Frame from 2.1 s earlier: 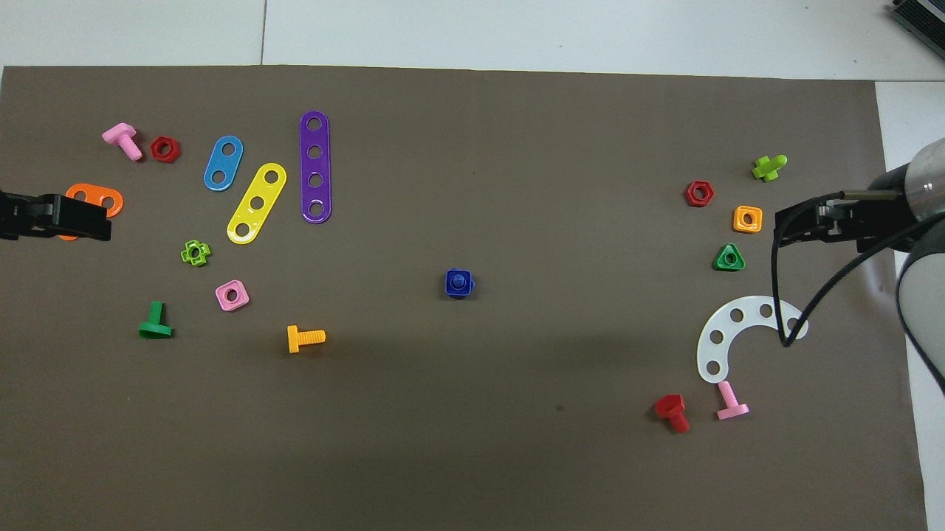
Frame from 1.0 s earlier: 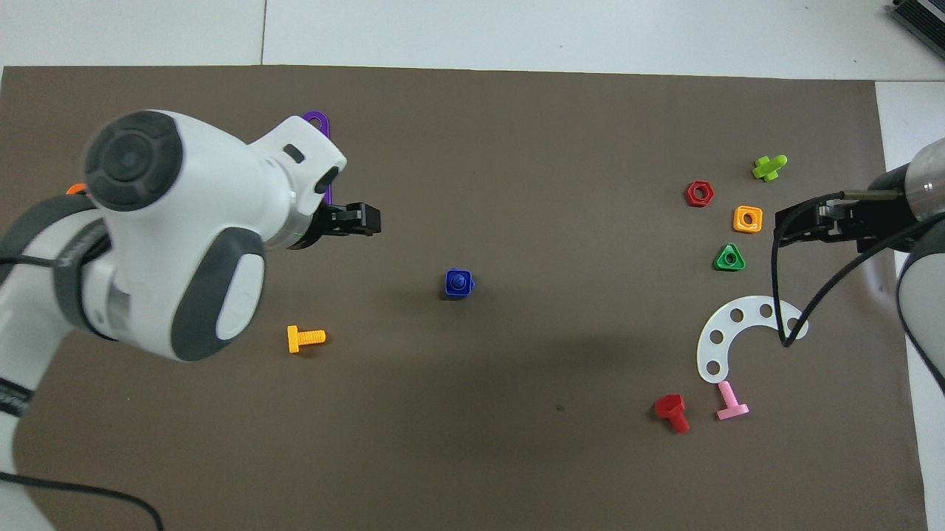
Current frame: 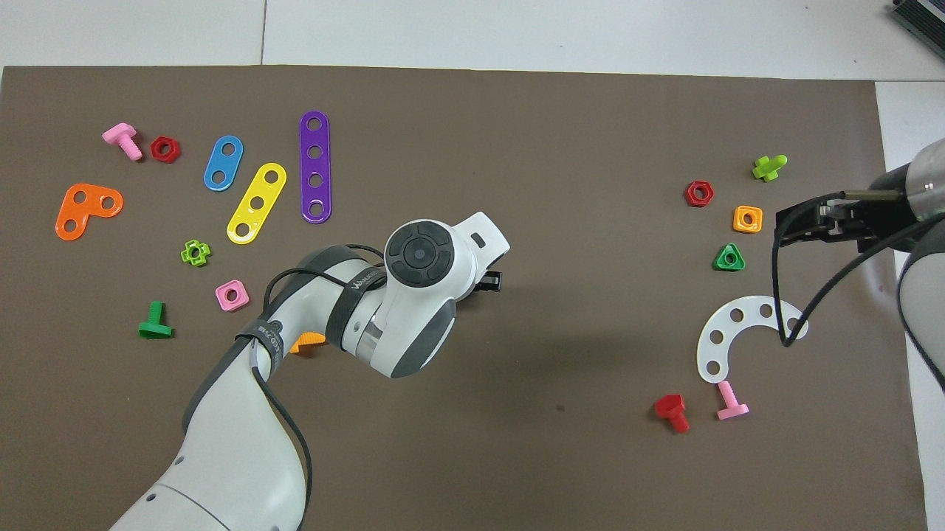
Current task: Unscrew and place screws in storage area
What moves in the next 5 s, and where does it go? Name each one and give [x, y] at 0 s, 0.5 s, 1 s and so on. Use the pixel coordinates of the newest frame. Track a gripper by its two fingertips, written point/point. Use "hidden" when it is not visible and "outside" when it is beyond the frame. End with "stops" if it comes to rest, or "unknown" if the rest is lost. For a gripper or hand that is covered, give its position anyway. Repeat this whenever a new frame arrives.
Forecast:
blue square nut: hidden hidden hidden hidden [405, 252] [318, 241] [286, 261] stops
robot's left gripper: [485, 281]/[442, 276] [474, 281]/[448, 277] [475, 278]/[442, 274] [470, 275]/[445, 272] [424, 228]/[397, 227] [301, 240]/[276, 239] [308, 250]/[259, 247] [221, 223]/[163, 228] [163, 222]/[94, 229] [120, 189]/[41, 194] [108, 219]/[25, 224]
robot's right gripper: [862, 242]/[783, 237] [860, 242]/[781, 238] [860, 242]/[781, 238] [860, 242]/[781, 238] [858, 242]/[779, 238] [752, 248]/[680, 248] [595, 268]/[536, 266] [530, 271]/[480, 268] [485, 265]/[443, 265] [470, 265]/[439, 265] [464, 271]/[454, 271]

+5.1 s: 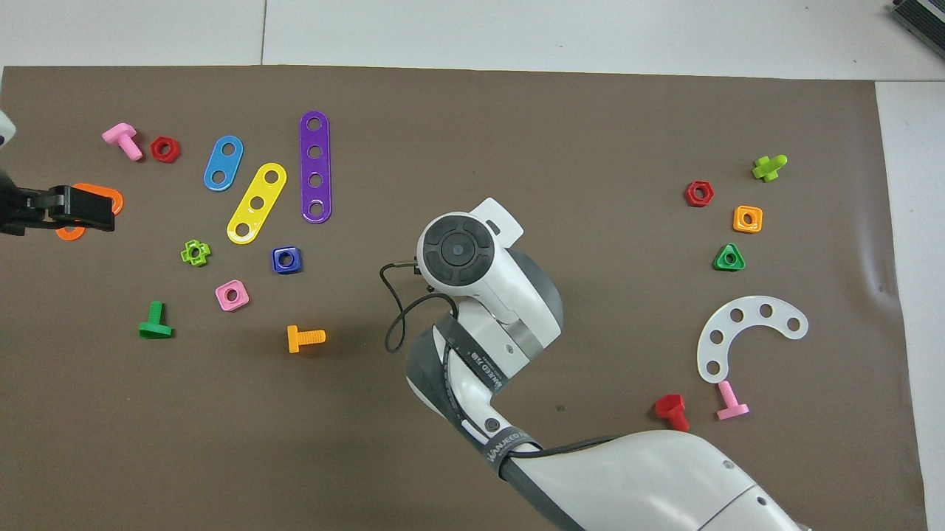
robot's left gripper: [108, 220]/[24, 225] [75, 214]/outside [90, 225]/[1, 231] [105, 236]/[19, 240] [120, 242]/[38, 247] [117, 243]/[34, 249] [103, 243]/[20, 250] stops
robot's right gripper: [467, 268]/[457, 268] [520, 255]/[509, 254] [617, 239]/[606, 240] [666, 229]/[655, 231] [673, 244]/[662, 244] [692, 246]/[655, 246] [767, 240]/[705, 236] [828, 226]/[754, 220] [863, 220]/[781, 214] [848, 240]/[768, 233] [841, 238]/[763, 232]

